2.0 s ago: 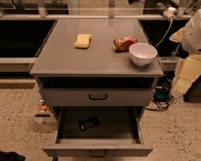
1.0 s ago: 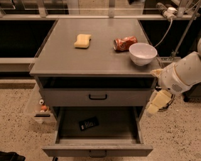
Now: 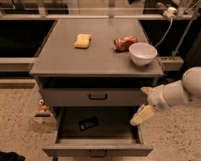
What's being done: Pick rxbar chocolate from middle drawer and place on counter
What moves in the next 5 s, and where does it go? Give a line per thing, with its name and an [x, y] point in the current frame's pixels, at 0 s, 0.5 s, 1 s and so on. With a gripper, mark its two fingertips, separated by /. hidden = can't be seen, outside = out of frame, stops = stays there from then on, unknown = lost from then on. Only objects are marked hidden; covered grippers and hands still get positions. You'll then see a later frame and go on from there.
robot gripper with yellow fingers: [141, 89]/[132, 123] [135, 95]/[125, 125] [136, 93]/[124, 126] [122, 105]/[112, 132] [113, 114]/[103, 138] [106, 121]/[97, 145] [101, 124]/[91, 151] [105, 115]/[90, 140] [110, 107]/[92, 130] [110, 107]/[92, 130] [107, 108]/[90, 132]

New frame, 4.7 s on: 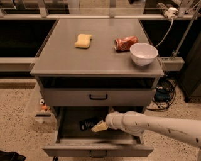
robot gripper with yellow fingers: [110, 107]/[92, 130] [106, 108]/[88, 133] [102, 110]/[85, 135] [98, 112]/[83, 137] [96, 113]/[82, 139] [94, 115]/[82, 141] [94, 116]/[82, 141] [94, 116]/[82, 140] [93, 116]/[82, 139] [92, 118]/[84, 134] [91, 120]/[87, 129]

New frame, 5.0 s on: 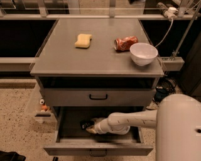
black rxbar chocolate bar: [90, 124] [90, 124] [93, 124] [100, 122] [107, 121] [113, 118] [116, 113] [120, 107] [122, 98] [123, 88] [119, 70]
robot gripper with yellow fingers: [91, 120]/[87, 129] [92, 120]/[87, 129] [95, 120]/[91, 129] [101, 117]/[98, 126] [109, 116]/[105, 125] [114, 112]/[110, 123] [118, 107]/[113, 117] [121, 100]/[117, 112] [124, 90]/[119, 104] [125, 80]/[121, 95] [121, 61]/[117, 77]

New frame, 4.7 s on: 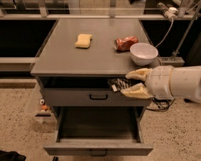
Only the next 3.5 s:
black rxbar chocolate bar: [124, 85] [117, 63] [105, 46] [93, 47] [88, 51] [87, 56] stops
robot gripper with yellow fingers: [126, 76]/[121, 92] [118, 54]/[115, 69] [107, 37]/[104, 52] [95, 38]/[94, 52] [89, 44]/[89, 56] [88, 49]/[87, 60] [88, 48]/[86, 59] [88, 47]/[87, 58]

